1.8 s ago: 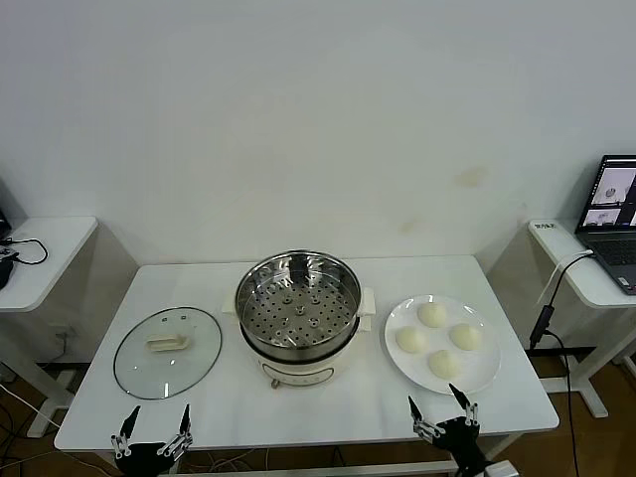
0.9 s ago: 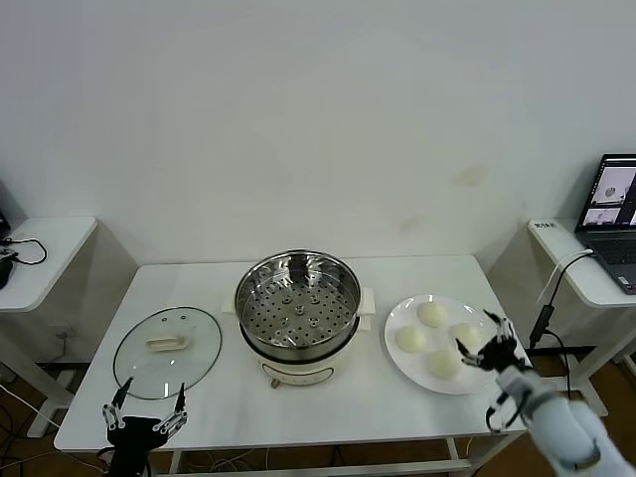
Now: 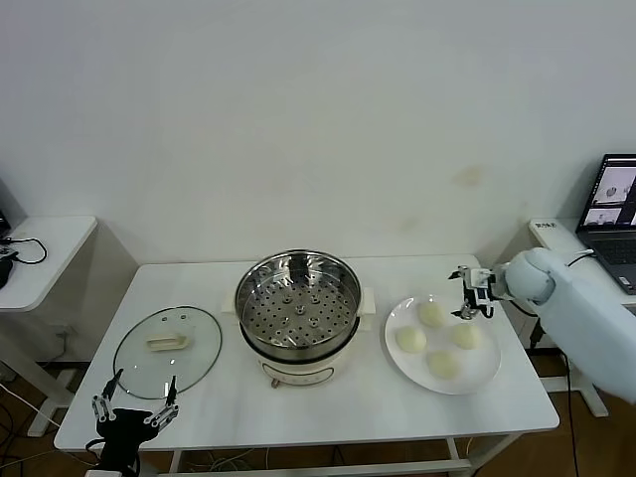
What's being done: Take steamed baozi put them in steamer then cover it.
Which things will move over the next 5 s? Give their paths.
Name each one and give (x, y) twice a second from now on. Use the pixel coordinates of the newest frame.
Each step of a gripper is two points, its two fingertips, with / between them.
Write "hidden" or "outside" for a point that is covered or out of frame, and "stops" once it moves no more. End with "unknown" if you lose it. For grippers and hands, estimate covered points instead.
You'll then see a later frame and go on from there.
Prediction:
white baozi: (432, 314) (432, 314) (433, 313) (433, 311) (433, 310) (390, 277) (347, 243) (304, 260) (298, 270) (299, 275) (300, 277)
robot's left gripper: (125, 370)/(176, 377) (123, 366)/(175, 373) (118, 366)/(170, 373) (116, 365)/(168, 372) (118, 361)/(170, 368) (120, 357)/(172, 365) (118, 353)/(170, 361) (115, 354)/(168, 360) (113, 356)/(166, 361) (114, 355)/(167, 360) (115, 350)/(169, 356)
robot's right gripper: (452, 282)/(452, 315) (448, 296)/(454, 326) (433, 297)/(438, 326) (430, 303)/(434, 324) (436, 298)/(439, 318) (421, 254)/(424, 276) (345, 224)/(352, 247) (294, 252)/(310, 271) (284, 270)/(304, 284) (286, 268)/(315, 282) (292, 251)/(319, 274)

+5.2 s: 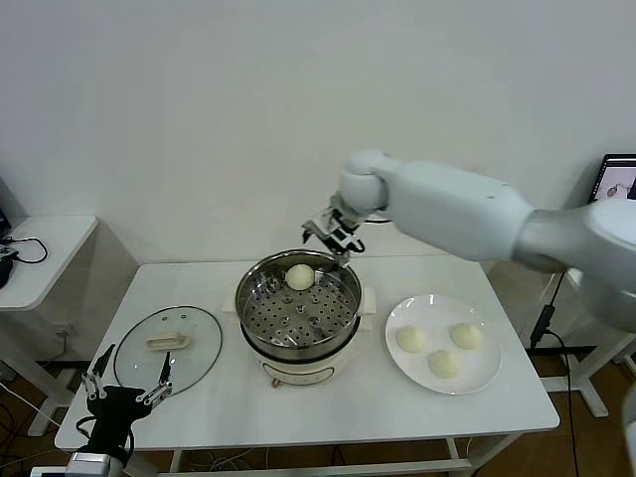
white baozi: (410, 339) (410, 339) (410, 339) (410, 339) (410, 339) (410, 336) (420, 307) (378, 269) (342, 263) (310, 280) (279, 296)
robot's left gripper: (117, 346)/(170, 353) (125, 341)/(177, 350) (126, 345)/(177, 353) (121, 347)/(173, 355) (120, 346)/(171, 354) (119, 344)/(171, 352) (126, 339)/(178, 348) (125, 336)/(177, 345) (118, 334)/(171, 343) stops
robot's right gripper: (310, 243)/(333, 272) (398, 264)/(412, 299) (426, 307)/(438, 342) (419, 324)/(429, 356) (414, 328)/(422, 354) (414, 326)/(420, 348) (423, 297)/(428, 319) (390, 247)/(394, 272) (318, 256)/(320, 281) (282, 279)/(282, 304) (273, 288)/(273, 314)

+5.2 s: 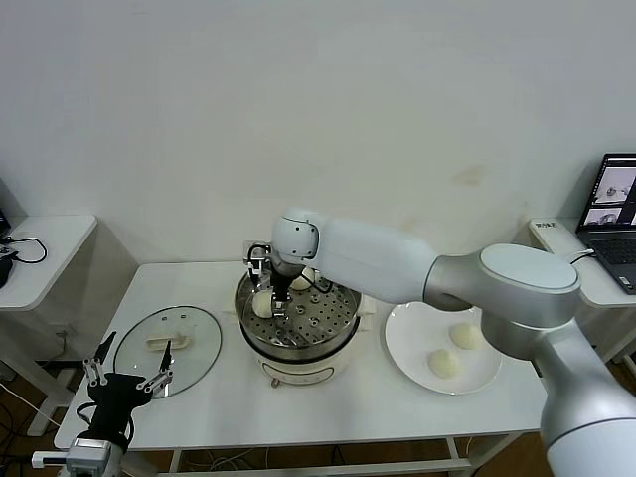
white baozi: (443, 364) (443, 364) (443, 364) (443, 364) (443, 364) (444, 362) (450, 353) (450, 334) (422, 279) (359, 270) (305, 294)
robot's left gripper: (118, 334)/(171, 342) (123, 336)/(175, 345) (131, 337)/(182, 347) (133, 341)/(183, 351) (126, 344)/(177, 354) (124, 345)/(176, 355) (125, 344)/(176, 354) (127, 340)/(178, 351) (127, 338)/(179, 349) (117, 341)/(170, 351) (107, 341)/(162, 350)
robot's right gripper: (275, 285)/(275, 318) (300, 268)/(306, 302) (381, 270)/(394, 306) (443, 311)/(457, 347) (456, 339)/(469, 374) (447, 349)/(456, 380) (445, 353)/(451, 377) (453, 327)/(459, 351) (427, 268)/(432, 293) (353, 247)/(361, 272) (299, 283)/(315, 304)

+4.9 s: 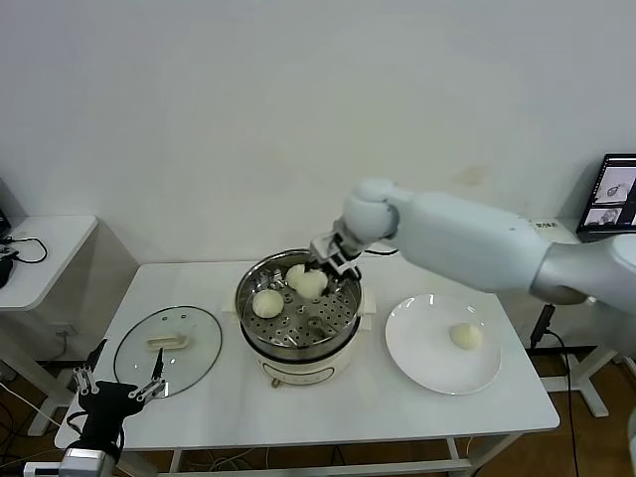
white baozi: (311, 283) (295, 315) (294, 328) stops
white baozi: (465, 336) (465, 336) (465, 336) (465, 336) (465, 336) (465, 336) (465, 336) (465, 336) (465, 336) (446, 307) (425, 277)
robot's left gripper: (109, 341)/(163, 350) (104, 340)/(159, 348) (104, 341)/(159, 348) (102, 338)/(158, 346) (109, 332)/(164, 342) (119, 333)/(173, 344) (116, 341)/(170, 352) (113, 343)/(167, 354) (113, 343)/(167, 354) (115, 340)/(169, 351) (122, 335)/(175, 347)
robot's right gripper: (309, 272)/(323, 295) (286, 307)/(307, 324) (283, 321)/(309, 337) (282, 297)/(314, 319) (343, 257)/(365, 288) (441, 281)/(453, 316) (471, 310)/(479, 343) (467, 316)/(474, 348) (467, 324)/(472, 349) (468, 323)/(471, 343) (454, 284)/(457, 306)

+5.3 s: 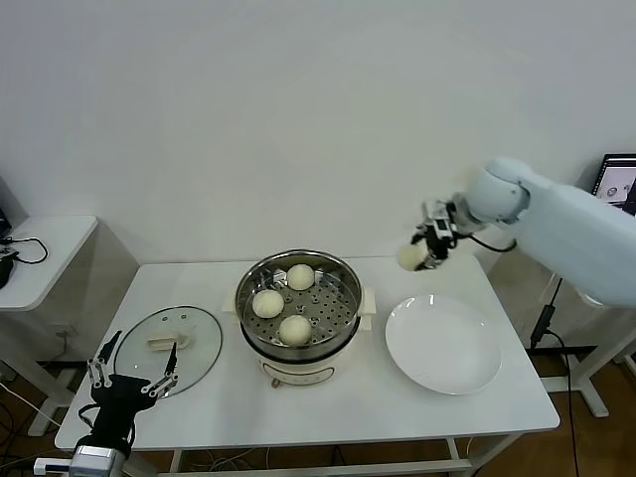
white baozi: (411, 256) (376, 271) (341, 286) (324, 295) stops
robot's left gripper: (123, 333)/(176, 345) (118, 330)/(172, 341) (115, 329)/(169, 339) (114, 326)/(168, 337) (113, 327)/(168, 337) (112, 324)/(167, 333) (117, 326)/(171, 335) (119, 327)/(172, 336) (127, 325)/(160, 349) (152, 331)/(159, 358) (153, 321)/(155, 347)
robot's right gripper: (417, 248)/(420, 272) (355, 256)/(357, 280) (331, 280)/(332, 303) (328, 285)/(328, 307) (330, 274)/(329, 307) (333, 259)/(329, 293) (331, 239)/(312, 271) (380, 227)/(345, 248) (474, 296)/(433, 301) (534, 345)/(487, 342) (543, 364)/(496, 358)

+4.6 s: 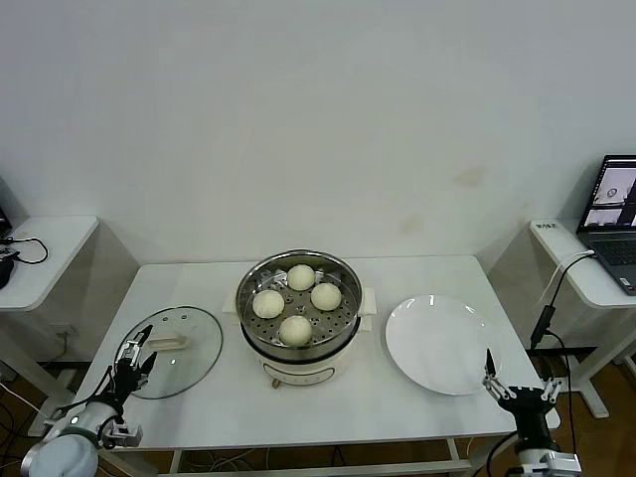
glass lid with cream handle: (168, 353) (168, 353) (168, 352) (167, 352) (165, 350) (157, 345) (145, 327) (166, 305) (205, 294) (257, 292) (297, 293)
robot's left gripper: (151, 329)/(157, 355) (154, 320)/(156, 346) (160, 310)/(161, 336) (158, 307)/(160, 332) (156, 319)/(158, 330) (155, 318)/(156, 320) (129, 298)/(130, 301) (127, 265)/(128, 267) (198, 259)/(199, 262) (254, 253)/(255, 256) (286, 253)/(287, 256)
robot's right gripper: (538, 350)/(491, 346) (544, 367)/(497, 361) (545, 375)/(498, 368) (541, 377)/(494, 371) (537, 377)/(491, 371) (531, 374)/(485, 369) (523, 368)/(477, 367) (510, 366)/(465, 366) (501, 366)/(457, 368) (487, 370)/(444, 373) (481, 373)/(439, 378)

